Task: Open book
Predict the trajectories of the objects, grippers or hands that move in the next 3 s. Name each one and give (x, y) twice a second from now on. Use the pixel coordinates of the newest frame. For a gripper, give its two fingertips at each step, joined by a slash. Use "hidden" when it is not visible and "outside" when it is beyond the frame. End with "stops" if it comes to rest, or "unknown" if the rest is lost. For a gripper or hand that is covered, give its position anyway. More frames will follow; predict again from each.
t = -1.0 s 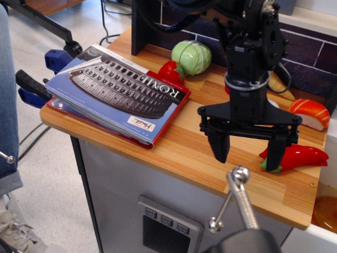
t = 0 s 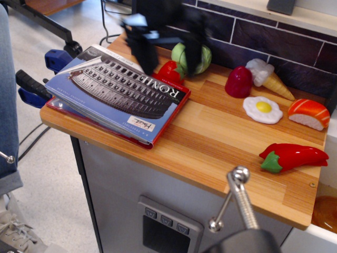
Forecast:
blue and red Rome book: (118, 95) (118, 95) (118, 95) (118, 95) (118, 95) (120, 92) (130, 82)
black robot gripper: (150, 74)/(192, 74) (83, 63)/(119, 63) (35, 67)/(67, 69) (40, 74)/(72, 76) (51, 85)/(81, 89) (64, 73)/(96, 76) (119, 33)/(155, 32)

